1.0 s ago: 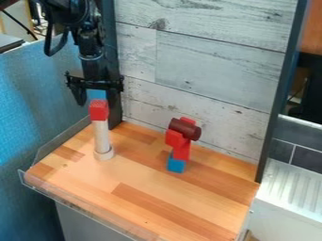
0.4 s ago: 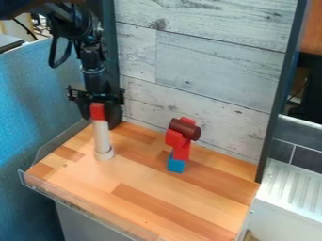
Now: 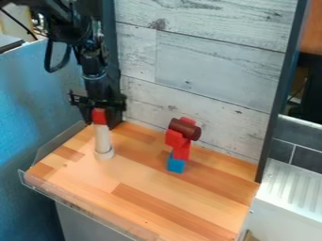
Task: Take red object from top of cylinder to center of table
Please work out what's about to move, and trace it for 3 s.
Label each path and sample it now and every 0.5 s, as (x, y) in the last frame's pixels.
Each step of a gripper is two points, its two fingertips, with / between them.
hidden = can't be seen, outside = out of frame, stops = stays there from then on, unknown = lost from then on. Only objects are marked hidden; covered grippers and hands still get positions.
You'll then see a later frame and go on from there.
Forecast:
red cube: (100, 114) (106, 128) (126, 148) (150, 166) (153, 166) (141, 176) (129, 186)
black robot gripper: (88, 124)/(111, 126) (94, 135)/(115, 142) (114, 151)/(134, 164) (135, 168)/(154, 181) (138, 169)/(158, 180) (125, 174)/(146, 186) (111, 180)/(134, 193)

